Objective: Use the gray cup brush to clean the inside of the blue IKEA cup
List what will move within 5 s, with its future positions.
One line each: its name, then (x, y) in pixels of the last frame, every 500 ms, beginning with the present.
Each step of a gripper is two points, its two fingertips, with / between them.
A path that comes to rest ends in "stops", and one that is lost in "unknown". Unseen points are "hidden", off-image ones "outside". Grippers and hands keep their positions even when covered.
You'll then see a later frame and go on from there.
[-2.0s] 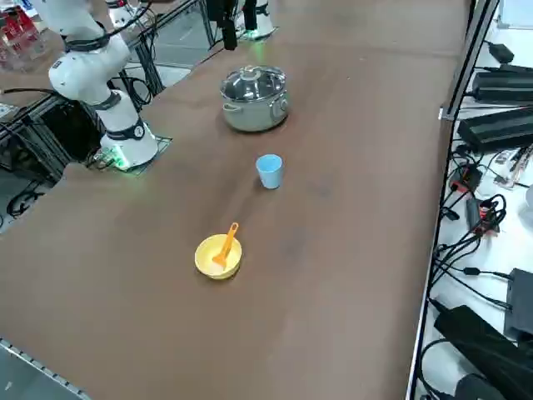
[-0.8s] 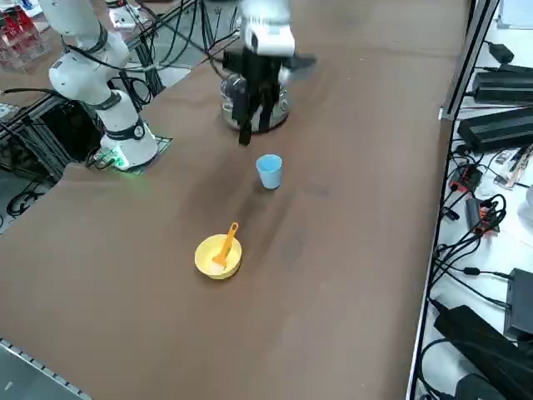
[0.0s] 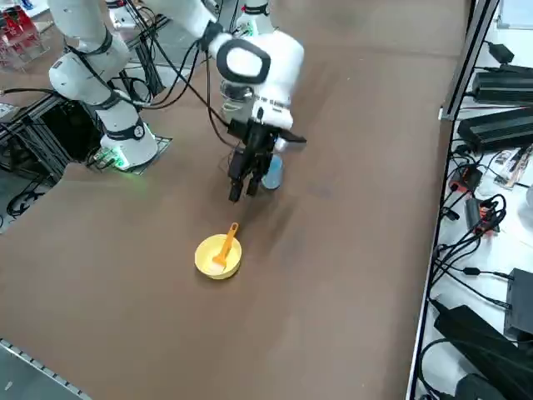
gripper: (233, 201)/(250, 197) (233, 218)/(246, 215) (237, 219)/(247, 217) (236, 225)/(246, 224) (232, 227)/(241, 227) (230, 228)/(239, 229) (228, 229)/(237, 229) (229, 231)/(237, 231) (229, 232)/(235, 233) stops

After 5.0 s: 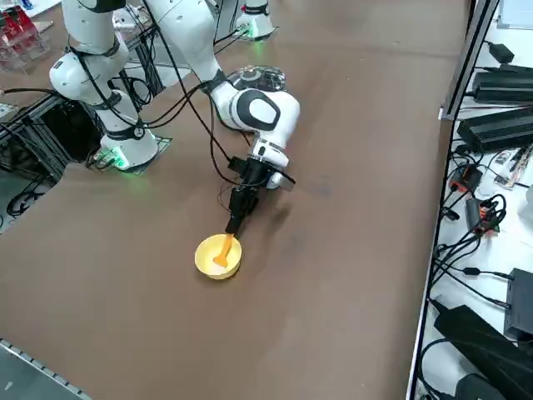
orange brush with white bristles: (223, 252) (227, 243) (231, 234) (241, 208) (258, 166) (275, 123) (279, 132) (276, 141) (270, 149) (267, 155) (271, 154)
gripper: (231, 233)/(232, 233) (231, 230)/(232, 230) (237, 218)/(238, 218) (240, 184)/(241, 184) (260, 130)/(261, 130) (277, 103)/(278, 103) (282, 111)/(283, 111) (275, 127)/(276, 127) (270, 135)/(271, 135) (267, 142)/(268, 142) (272, 145)/(272, 144)

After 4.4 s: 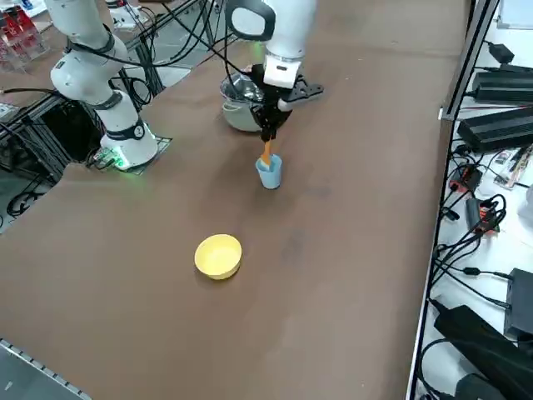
gripper: (267, 140)/(268, 140) (270, 145)/(271, 145) (276, 141)/(277, 140) (276, 136)/(277, 135) (269, 138)/(270, 137) (264, 145)/(265, 145) (269, 146)/(271, 146) (278, 143)/(279, 142) (278, 139)/(279, 139) (270, 142)/(270, 141) (266, 148)/(267, 148)

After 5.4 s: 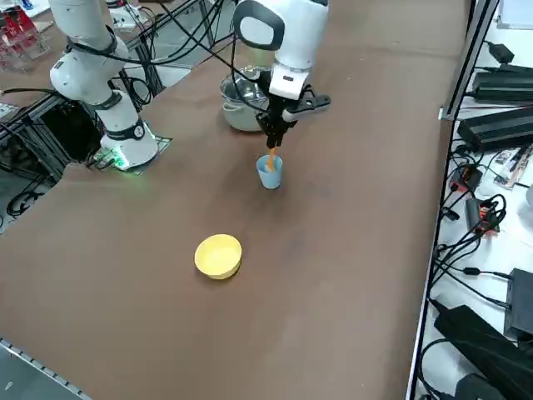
orange brush with white bristles: (271, 163) (277, 159) (279, 154) (275, 155) (270, 158) (265, 161) (268, 160) (275, 157) (266, 167) (242, 190) (217, 212)
gripper: (273, 146)/(274, 146) (280, 142)/(281, 142) (282, 137)/(282, 137) (277, 134)/(278, 134) (270, 137)/(271, 137) (265, 145)/(266, 145) (272, 150)/(273, 150) (278, 145)/(279, 144) (274, 132)/(275, 132) (243, 146)/(244, 146) (223, 191)/(224, 191)

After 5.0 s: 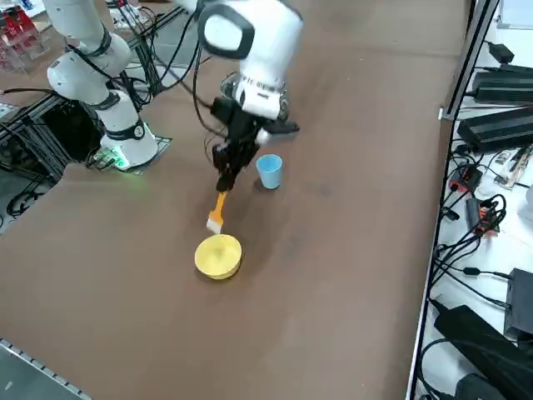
orange brush with white bristles: (217, 212) (213, 238) (213, 246) (214, 249) (216, 251) (218, 250) (220, 249) stops
gripper: (223, 191)/(224, 191) (216, 221)/(217, 220) (218, 228)/(219, 227) (224, 227)/(225, 226) (222, 229)/(223, 229) (218, 231)/(226, 229) (215, 228)/(234, 222) (222, 219)/(243, 211) (245, 185)/(268, 175) (267, 126)/(290, 113) (269, 80)/(291, 62)

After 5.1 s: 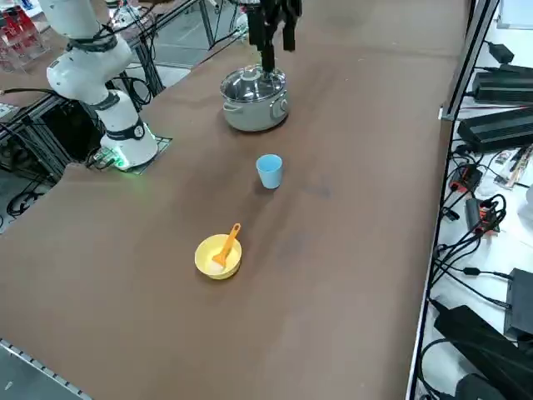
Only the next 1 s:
gripper: (268, 71)/(289, 53) (253, 50)/(276, 32) (241, 49)/(263, 32)

